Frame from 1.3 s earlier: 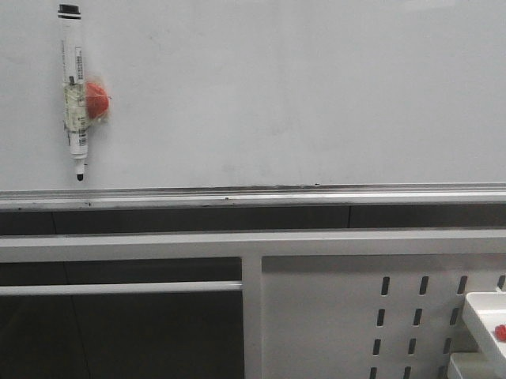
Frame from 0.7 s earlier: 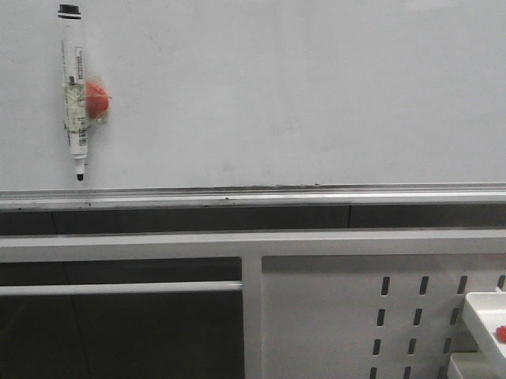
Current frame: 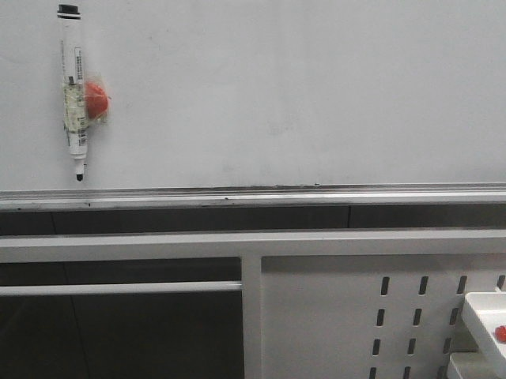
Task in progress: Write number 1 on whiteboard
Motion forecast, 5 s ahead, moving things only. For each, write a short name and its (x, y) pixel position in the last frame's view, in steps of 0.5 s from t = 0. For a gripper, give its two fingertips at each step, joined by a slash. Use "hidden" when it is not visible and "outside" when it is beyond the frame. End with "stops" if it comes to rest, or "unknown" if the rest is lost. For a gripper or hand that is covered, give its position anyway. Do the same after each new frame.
white marker with taped red magnet: (77, 95) (77, 95) (77, 95) (77, 95) (77, 95) (78, 94) (81, 89) (87, 83) (146, 48) (184, 20) (189, 18)
left gripper: outside outside outside (84, 107)/(55, 79) (103, 130)/(70, 88) (115, 136)/(85, 99) (138, 118)/(103, 82) (142, 99)/(116, 97) (178, 84)/(110, 123) (203, 70)/(69, 122) (204, 71)/(43, 121)

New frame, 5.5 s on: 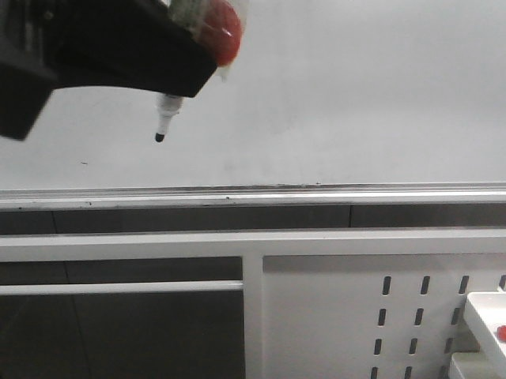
white marker with taped red magnet: (196, 26) (267, 6) (275, 3) (269, 3) (282, 56) (299, 122) (176, 49) hidden hidden hidden hidden
right gripper: outside outside (348, 0)/(444, 36) (316, 0)/(383, 42) (298, 51)/(350, 112) (286, 114)/(327, 198) outside outside outside outside outside

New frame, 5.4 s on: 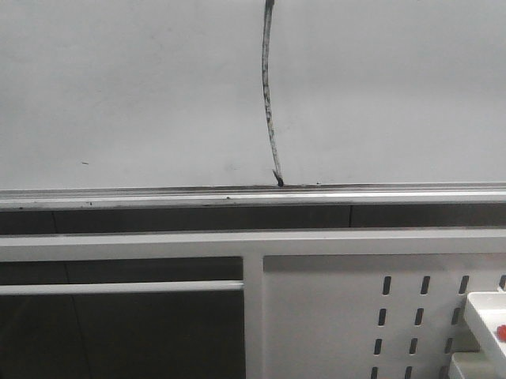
white marker with taped red magnet: hidden hidden (33, 28) (30, 13) (62, 10) (91, 15) (103, 15) (113, 16) (111, 17) (108, 19) (106, 19)
left gripper: outside outside (46, 47)/(20, 51) (43, 22)/(18, 26) (74, 23)/(51, 25) (106, 36)/(81, 36) (124, 37)/(94, 37) (143, 37)/(103, 37) outside outside outside

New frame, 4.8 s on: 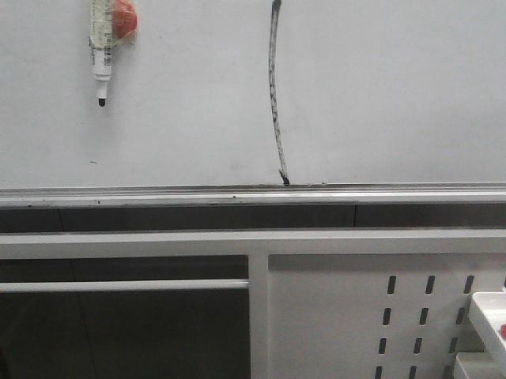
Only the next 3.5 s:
white marker with taped red magnet: (107, 19) (104, 19) (107, 19) (108, 19) (101, 19) stops

